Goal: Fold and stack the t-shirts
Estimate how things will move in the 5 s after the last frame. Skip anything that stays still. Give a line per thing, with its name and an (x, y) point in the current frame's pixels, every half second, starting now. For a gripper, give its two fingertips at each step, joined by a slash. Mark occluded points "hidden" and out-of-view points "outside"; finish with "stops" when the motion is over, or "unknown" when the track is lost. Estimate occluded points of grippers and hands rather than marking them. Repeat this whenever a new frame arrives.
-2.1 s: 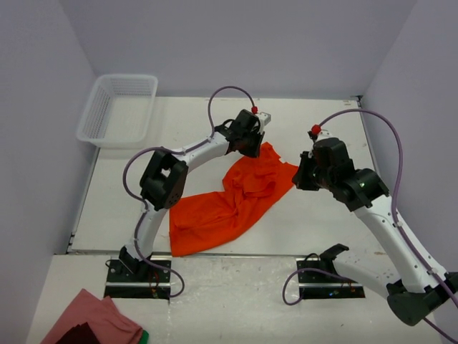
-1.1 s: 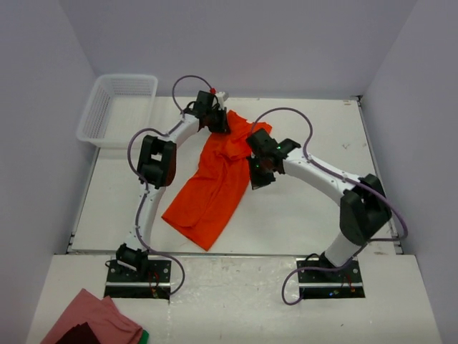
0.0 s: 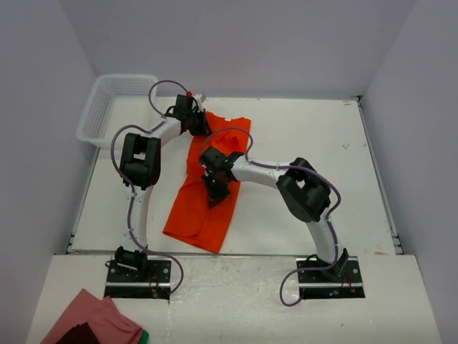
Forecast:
orange t-shirt: (208, 186) (210, 191) (216, 191) (219, 191) (219, 191) (219, 191) (219, 191) (219, 191) (219, 191) (220, 191) (224, 191)
robot's left gripper: (212, 134)/(212, 134) (208, 140)/(208, 140) (205, 143)/(205, 143) (206, 143)/(206, 143) (214, 125)/(217, 125) (206, 145)/(208, 144) (203, 156)/(205, 156) (213, 155)/(214, 155) (220, 166)/(221, 166) (225, 173)/(226, 173) (223, 164)/(225, 164)
robot's right gripper: (211, 207)/(211, 207) (218, 218)/(218, 218) (229, 219)/(229, 219) (218, 167)/(230, 165) (236, 145)/(242, 145) (228, 148)/(234, 148) (224, 143)/(230, 143) (226, 145)/(232, 145) (229, 151)/(234, 150) (235, 139)/(235, 139) (244, 134)/(244, 134)

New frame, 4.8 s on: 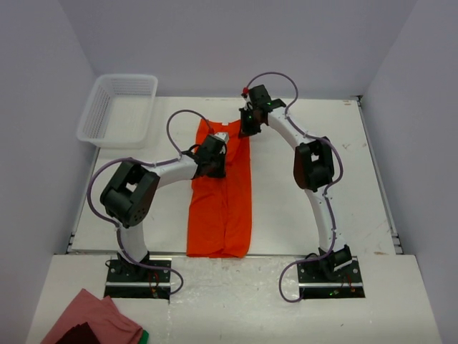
orange t-shirt: (221, 191) (226, 191) (226, 190) (226, 190) (226, 179) (224, 179) (223, 179) (222, 179) (221, 178) (220, 176) (222, 172)
robot's left gripper: (224, 174)/(225, 174) (225, 158)/(226, 158) (217, 152)/(219, 152) (219, 142)/(221, 142) (225, 136)/(226, 136) (220, 135)/(221, 135) (203, 142)/(203, 142) (218, 192)/(218, 192) (220, 204)/(220, 204) (215, 203)/(215, 203) (210, 206)/(210, 206)
robot's right gripper: (240, 137)/(240, 137) (246, 130)/(246, 130) (244, 126)/(248, 126) (250, 127)/(258, 127) (241, 180)/(250, 179) (246, 212)/(257, 210) (249, 226)/(249, 226) (237, 236)/(237, 236) (235, 240)/(235, 240) (238, 234)/(238, 234) (244, 227)/(244, 227)

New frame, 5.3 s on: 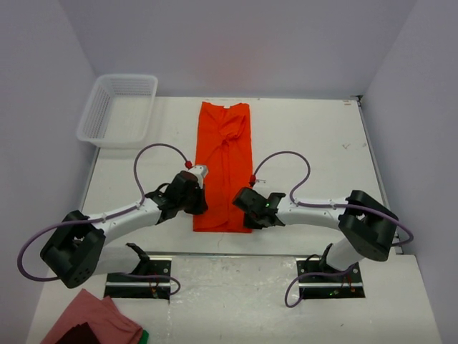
robot's left gripper: (207, 207)/(207, 207) (197, 219)/(205, 220) (192, 224)/(201, 225) (191, 227)/(202, 227) (188, 226)/(200, 226) (185, 227)/(198, 227) (180, 225)/(196, 224) (187, 225)/(197, 224) (187, 225)/(201, 222) (189, 226)/(203, 223) (197, 225)/(206, 224)
robot's right gripper: (248, 224)/(248, 224) (240, 224)/(256, 223) (251, 232)/(268, 232) (247, 224)/(258, 228) (248, 225)/(256, 228) stops

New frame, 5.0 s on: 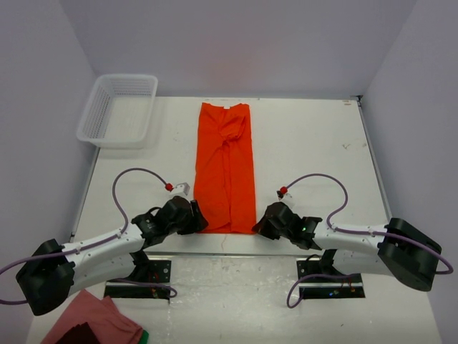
orange t-shirt: (225, 170) (225, 172) (227, 179) (229, 177) (230, 166) (229, 159) (229, 154) (230, 147) stops
robot's left gripper: (196, 225)/(207, 223) (201, 228)/(201, 228) (199, 232)/(199, 232) (197, 230)/(197, 230) (206, 196)/(206, 196) (209, 164)/(209, 164) (207, 155)/(207, 155) (213, 144)/(213, 144) (185, 105)/(207, 105) (218, 147)/(218, 147) (218, 145)/(218, 145)
robot's right gripper: (253, 229)/(253, 229) (251, 229)/(251, 229) (254, 239)/(254, 239) (256, 239)/(256, 239) (260, 198)/(260, 198) (257, 172)/(257, 172) (254, 155)/(254, 155) (255, 146)/(255, 146) (259, 108)/(280, 109) (251, 153)/(251, 153) (244, 167)/(244, 167)

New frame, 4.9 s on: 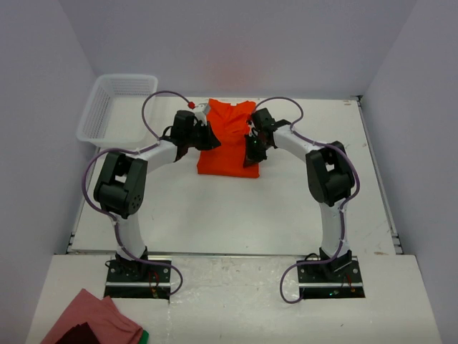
orange t-shirt: (230, 140) (228, 152) (227, 163) (224, 188) (223, 201) (224, 205) stops
robot's left gripper: (220, 144)/(220, 144) (208, 158)/(208, 158) (208, 181)/(208, 181) (205, 215)/(205, 215) (201, 227)/(201, 227) (198, 224)/(198, 224) (197, 225)/(197, 225) (198, 228)/(199, 228) (198, 229)/(199, 230) (193, 230)/(197, 230) (192, 241)/(201, 241)
robot's right gripper: (245, 166)/(245, 166) (244, 172)/(244, 172) (247, 191)/(247, 191) (248, 224)/(248, 224) (246, 239)/(246, 239) (255, 241)/(255, 241) (260, 242)/(278, 243) (261, 243)/(273, 244) (260, 244)/(267, 245) (260, 246)/(260, 246) (257, 246)/(257, 246)

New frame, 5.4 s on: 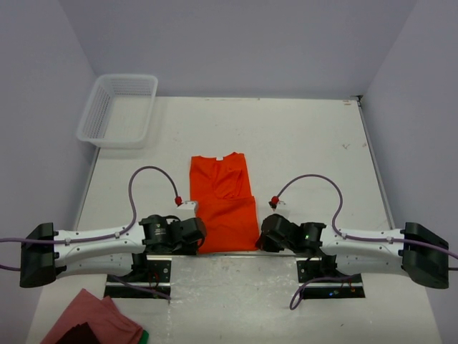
orange t-shirt: (223, 204) (224, 205) (223, 206) (222, 206) (222, 207) (220, 205) (218, 197) (211, 178) (204, 165) stops
robot's left gripper: (188, 248)/(197, 248) (189, 250)/(200, 251) (194, 254)/(200, 254) (195, 252)/(195, 252) (197, 249)/(197, 249) (202, 251)/(202, 251) (199, 203)/(199, 203) (183, 178)/(183, 178) (164, 141)/(184, 135) (200, 142)/(200, 142) (208, 148)/(208, 148)
robot's right gripper: (256, 245)/(256, 245) (257, 245)/(257, 245) (256, 247)/(256, 247) (254, 247)/(254, 247) (257, 245)/(257, 245) (252, 237)/(252, 237) (247, 191)/(247, 191) (230, 152)/(230, 152) (223, 138)/(239, 135) (224, 151)/(224, 151) (212, 172)/(212, 172)

